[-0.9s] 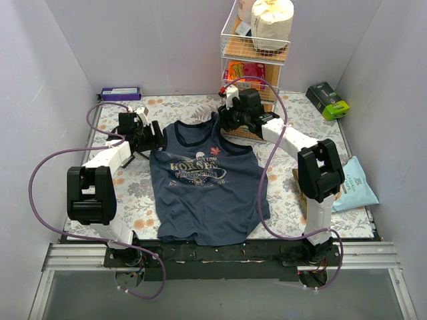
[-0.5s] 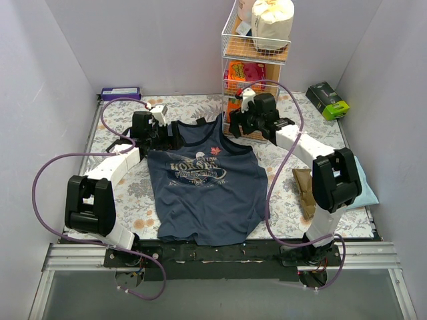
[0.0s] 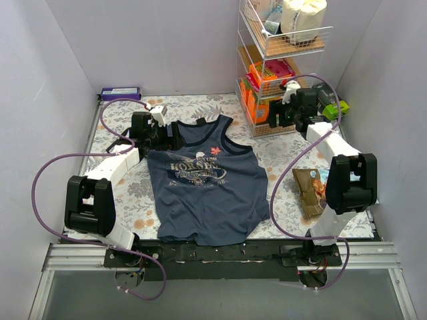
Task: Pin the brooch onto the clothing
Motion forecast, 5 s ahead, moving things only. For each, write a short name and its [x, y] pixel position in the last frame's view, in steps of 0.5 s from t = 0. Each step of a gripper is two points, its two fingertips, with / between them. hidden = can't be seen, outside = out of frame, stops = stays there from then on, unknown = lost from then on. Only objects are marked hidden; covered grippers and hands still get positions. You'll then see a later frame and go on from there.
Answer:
robot's left gripper: [169, 143]/[185, 144] [178, 149]/[194, 150] [174, 148]/[190, 143] [183, 138]/[196, 133] [186, 127]/[197, 121] [187, 121]/[197, 115] [188, 120]/[201, 115] [180, 126]/[196, 122] [178, 153]/[193, 146] [173, 156]/[186, 147] [170, 157]/[183, 149]
robot's right gripper: [267, 119]/[283, 116] [258, 135]/[275, 131] [199, 206]/[211, 194] [164, 229]/[173, 215] [164, 228]/[165, 227] [145, 232]/[145, 230] [182, 191]/[192, 179] [239, 160]/[255, 157] [245, 158]/[259, 155] [253, 156]/[255, 155] [262, 155]/[262, 155]

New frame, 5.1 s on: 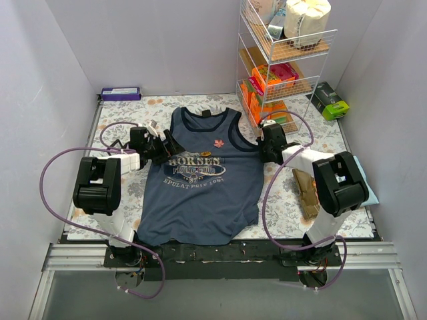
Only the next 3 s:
robot's left gripper: [172, 158]/[185, 150] [195, 142]/[213, 144] [227, 192]/[242, 200] [236, 213]/[250, 222] [243, 220]/[256, 229] [206, 163]/[223, 167] [162, 140]/[181, 139]
robot's right gripper: [260, 156]/[265, 156] [228, 134]/[241, 129] [216, 133]/[228, 129] [218, 137]/[229, 133] [218, 132]/[229, 129] [229, 129]/[242, 123] [265, 146]/[282, 143]

